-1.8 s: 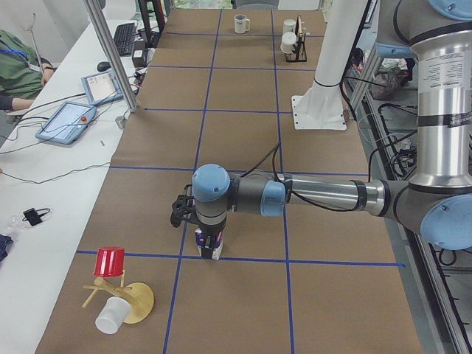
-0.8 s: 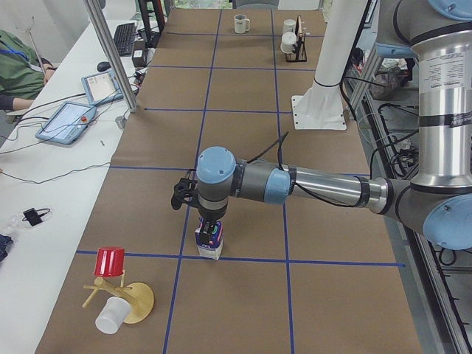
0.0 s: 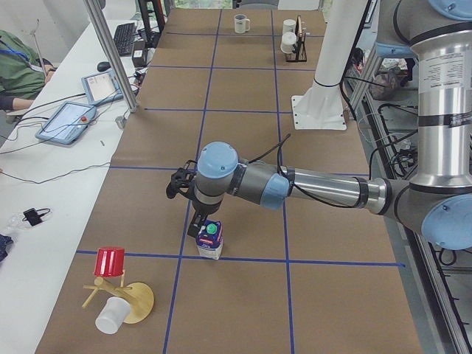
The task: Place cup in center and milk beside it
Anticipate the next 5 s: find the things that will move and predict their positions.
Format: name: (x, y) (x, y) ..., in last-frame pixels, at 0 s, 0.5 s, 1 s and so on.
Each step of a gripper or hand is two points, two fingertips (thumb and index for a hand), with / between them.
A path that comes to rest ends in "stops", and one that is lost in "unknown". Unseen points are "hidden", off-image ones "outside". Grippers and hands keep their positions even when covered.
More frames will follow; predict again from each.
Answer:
white mug: (241, 24) (241, 24) (242, 24) (239, 24) (230, 22) (221, 25) (214, 41) (220, 61) (227, 82) (234, 103) (233, 104)
hand on the left: outside outside outside outside outside outside (32, 66)/(37, 70) (27, 63)/(32, 67) (21, 60)/(27, 64) (15, 56)/(22, 61) (17, 60)/(23, 64)
hand on the right: (46, 77)/(46, 83) (47, 77)/(46, 83) (47, 77)/(46, 83) (46, 77)/(46, 82) (42, 74)/(43, 80) (38, 67)/(38, 73) (30, 52)/(28, 58) (29, 43)/(26, 45) (29, 34)/(25, 31) (29, 25)/(24, 18) (31, 22)/(24, 16)
robot's right gripper: (238, 9)/(235, 2) (243, 15)/(240, 8) (244, 19)/(242, 15) (243, 20)/(243, 19) (234, 17)/(234, 17) (219, 15)/(219, 15) (213, 33)/(213, 33) (220, 69)/(220, 69) (231, 92)/(232, 92) (238, 98)/(238, 98) (236, 97)/(236, 96)

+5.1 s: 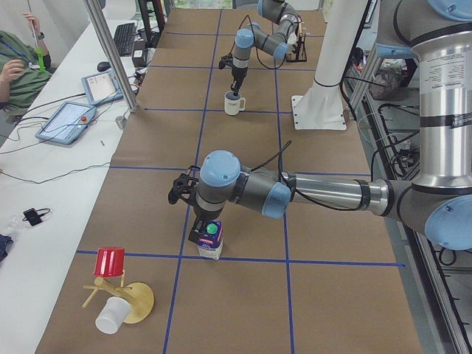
blue and white milk carton: (210, 240) (210, 240) (210, 240) (210, 240) (210, 240) (210, 240) (210, 240) (210, 240) (210, 240) (209, 220) (208, 193)
hand on the left: (18, 61)/(24, 65) (10, 51)/(21, 60) (12, 51)/(22, 58) (14, 51)/(23, 57) (16, 52)/(24, 57) (17, 52)/(25, 57) (18, 52)/(26, 58) (19, 53)/(27, 59) (22, 56)/(30, 61) stops
robot's left gripper: (195, 238)/(208, 214) (195, 238)/(208, 214) (194, 234)/(207, 210) (188, 227)/(202, 204) (189, 229)/(203, 207) (194, 238)/(207, 214) (197, 240)/(208, 217) (199, 245)/(209, 222) (203, 239)/(209, 225) (202, 234)/(207, 223) (200, 212)/(204, 201)
robot's right gripper: (236, 96)/(236, 96) (228, 91)/(232, 86) (209, 67)/(214, 59) (204, 36)/(205, 28) (223, 11)/(222, 4) (241, 6)/outside stops

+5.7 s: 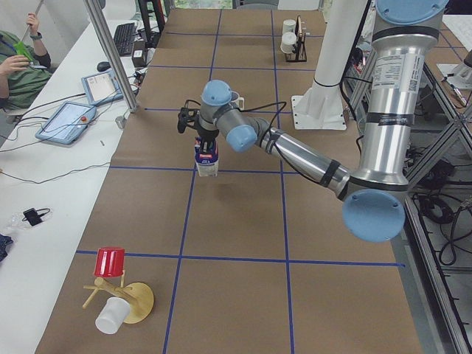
blue and white milk carton: (206, 157) (217, 127) (225, 107) (228, 106) (230, 106) stops
hand on the left: (23, 57)/(29, 61) (19, 54)/(25, 59) (15, 51)/(20, 56) (11, 50)/(16, 54) (16, 55)/(22, 60) (20, 61)/(27, 66) (23, 63)/(31, 68) (25, 63)/(33, 68) (28, 62)/(35, 67) (28, 61)/(35, 66) (27, 58)/(33, 63)
robot's left gripper: (203, 153)/(204, 144) (215, 111)/(215, 104) (222, 100)/(222, 94) (226, 99)/(227, 94) (228, 101)/(228, 93) (219, 98)/(222, 86) (199, 128)/(208, 115) (196, 192)/(206, 173) (213, 244)/(221, 219) (223, 254)/(229, 228) (221, 252)/(228, 226)

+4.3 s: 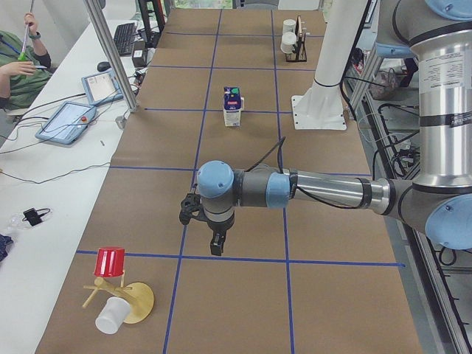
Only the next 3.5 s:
hand on the left: (29, 62)/(36, 67) (27, 59)/(34, 64) (26, 57)/(32, 61) (23, 54)/(29, 59) (20, 52)/(25, 56) (18, 50)/(22, 54) (17, 53)/(23, 57) (17, 56)/(23, 60)
hand on the right: (29, 23)/(25, 18) (27, 24)/(23, 19) (25, 26)/(21, 21) (24, 26)/(20, 21) (23, 26)/(19, 22) (22, 26)/(18, 22) (17, 28)/(12, 24) (13, 30)/(7, 27)

